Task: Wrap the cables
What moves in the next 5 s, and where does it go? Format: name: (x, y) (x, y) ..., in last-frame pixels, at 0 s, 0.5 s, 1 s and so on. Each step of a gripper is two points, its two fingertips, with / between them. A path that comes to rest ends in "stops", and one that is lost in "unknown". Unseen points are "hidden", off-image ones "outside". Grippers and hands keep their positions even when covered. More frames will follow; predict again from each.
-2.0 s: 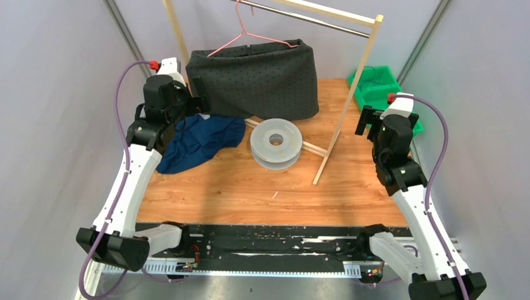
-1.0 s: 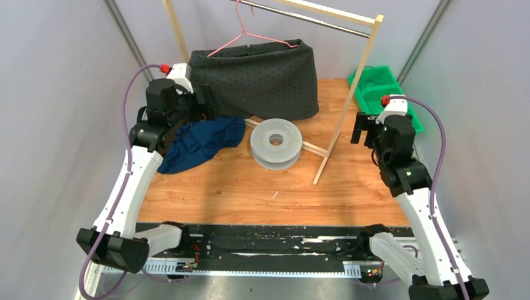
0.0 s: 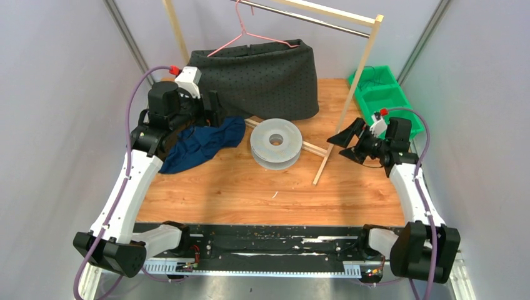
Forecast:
wooden clothes rack: (273, 89) (274, 85) (272, 73) (271, 66) stops
pink wire hanger: (251, 34) (252, 31) (256, 22) (260, 17) stops
dark grey dotted cloth: (254, 81) (255, 79) (256, 65) (257, 56) stops
green compartment bin: (386, 102) (386, 102) (386, 104) (386, 104) (386, 104) (386, 104) (386, 104) (386, 105) (386, 107) (389, 116) (390, 119)
thin purple cable: (373, 80) (373, 80) (372, 81) (371, 81) (371, 81) (371, 81) (371, 81) (371, 82) (371, 84) (374, 91) (374, 93)
robot's left gripper: (203, 108)/(227, 111) (203, 109)/(227, 112) (203, 109)/(227, 112) (203, 110)/(227, 111) (217, 118)/(241, 121) (249, 144)/(272, 153) (253, 135)/(277, 143) (256, 134)/(280, 142) (258, 126)/(282, 136) (255, 124)/(278, 134) (254, 125)/(278, 135)
robot's right gripper: (329, 140)/(339, 151) (331, 122)/(341, 135) (335, 95)/(344, 107) (336, 81)/(345, 94) (358, 87)/(378, 97) (372, 77)/(391, 85) (365, 72)/(381, 79) (367, 71)/(382, 77) (368, 78)/(384, 85) (369, 90)/(386, 97) (369, 91)/(382, 96)

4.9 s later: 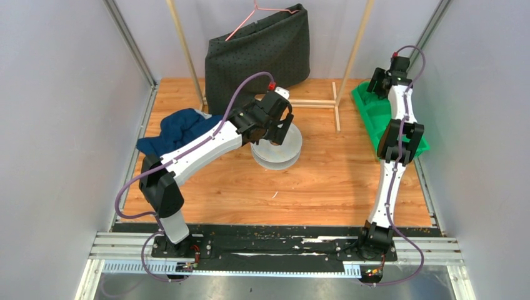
thin purple cable: (374, 94) (374, 92) (389, 77) (384, 117) (355, 136) (321, 147) (318, 145) (316, 141) (317, 134) (317, 132) (315, 128)
robot's left gripper: (254, 125)/(278, 134) (254, 127)/(277, 136) (250, 114)/(275, 122) (230, 111)/(256, 117) (253, 137)/(274, 146) (266, 143)/(283, 153) (283, 148)/(294, 158) (281, 142)/(291, 155) (290, 145)/(297, 156) (296, 139)/(303, 148) (307, 139)/(312, 147)
robot's right gripper: (369, 91)/(383, 96) (374, 89)/(374, 89) (399, 59)/(399, 59) (403, 75)/(403, 75) (339, 130)/(339, 130) (329, 125)/(329, 125) (325, 122)/(325, 122) (323, 113)/(323, 113) (322, 103)/(322, 103) (323, 99)/(323, 99) (321, 98)/(321, 98)

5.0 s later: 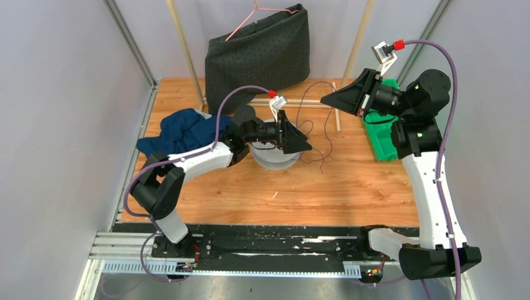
thin purple cable: (315, 128) (316, 136) (316, 150) (303, 152) (301, 148) (299, 148) (299, 148) (298, 148) (297, 148) (295, 149) (294, 153)
robot's left gripper: (308, 139)/(312, 147) (314, 140)/(314, 140) (291, 114)/(291, 114) (286, 105)/(286, 105) (285, 104)/(285, 104) (286, 106)/(286, 106) (275, 101)/(290, 117) (273, 111)/(285, 123) (281, 113)/(281, 113) (276, 112)/(276, 112) (277, 120)/(277, 120)
robot's right gripper: (321, 98)/(321, 98) (320, 98)/(320, 98) (334, 138)/(343, 138) (323, 125)/(335, 120) (293, 109)/(303, 106) (295, 102)/(295, 102) (299, 106)/(299, 106) (299, 104)/(299, 104) (301, 106)/(301, 106) (298, 119)/(308, 109) (282, 117)/(289, 109)

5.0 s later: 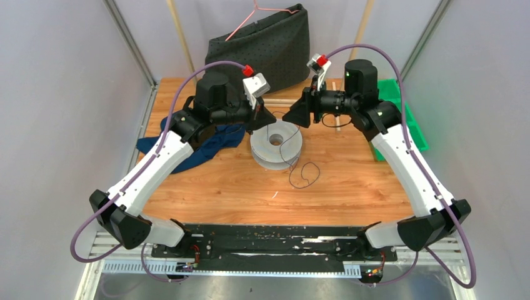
thin purple cable: (294, 152) (295, 153) (311, 154) (320, 155) (320, 155) (319, 154) (318, 152) (318, 152) (318, 152) (313, 153) (297, 151)
grey plastic spool: (276, 144) (276, 144) (276, 144) (276, 144) (280, 143) (268, 124) (270, 131) stops
robot's left gripper: (277, 120)/(277, 120) (271, 111)/(280, 126) (245, 110)/(264, 113) (249, 146)/(264, 137) (261, 142)/(265, 138) (260, 112)/(260, 112) (275, 133)/(275, 133) (276, 135)/(276, 135) (272, 126)/(276, 137) (260, 90)/(275, 106) (251, 98)/(267, 110)
robot's right gripper: (282, 117)/(289, 109) (288, 118)/(288, 118) (338, 126)/(338, 126) (346, 127)/(346, 127) (345, 126)/(345, 126) (343, 124)/(343, 124) (341, 121)/(341, 121) (341, 120)/(341, 120) (340, 120)/(340, 120) (332, 121)/(332, 121) (296, 114)/(296, 114)

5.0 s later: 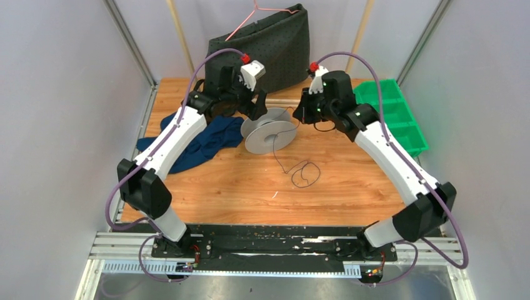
robot's left gripper: (252, 99)/(267, 111) (258, 105)/(271, 116) (257, 107)/(269, 117) (257, 109)/(267, 117) (255, 108)/(266, 117) (256, 108)/(267, 117) (258, 111)/(268, 119) (259, 112)/(267, 118) stops
robot's right gripper: (294, 114)/(294, 114) (281, 111)/(281, 111) (276, 110)/(276, 110) (272, 108)/(272, 108) (274, 111)/(274, 111) (277, 114)/(277, 114) (276, 111)/(276, 111) (274, 110)/(274, 110) (274, 109)/(274, 109) (274, 109)/(274, 109) (276, 103)/(285, 110)

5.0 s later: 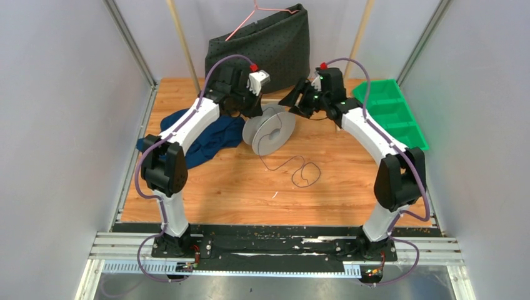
thin purple cable: (289, 152) (287, 148) (285, 142) (284, 138) (283, 133) (288, 119) (284, 131) (282, 145) (280, 151) (285, 139) (283, 139)
grey plastic spool: (268, 129) (263, 122) (260, 112) (256, 106) (249, 113) (247, 125) (256, 94) (252, 93) (261, 112) (260, 132) (260, 120)
robot's left gripper: (262, 113)/(262, 113) (251, 97)/(251, 97) (244, 90)/(244, 90) (242, 91)/(242, 91) (238, 101)/(238, 101) (235, 112)/(235, 112) (237, 80)/(237, 80) (228, 87)/(228, 87) (247, 100)/(247, 100) (255, 113)/(255, 113) (253, 102)/(253, 102)
robot's right gripper: (280, 102)/(289, 109) (300, 129)/(310, 126) (277, 161)/(286, 147) (274, 147)/(274, 147) (292, 122)/(292, 122) (307, 113)/(307, 113) (296, 148)/(296, 148) (286, 157)/(286, 157) (271, 130)/(271, 130) (280, 111)/(280, 111) (304, 124)/(320, 119)

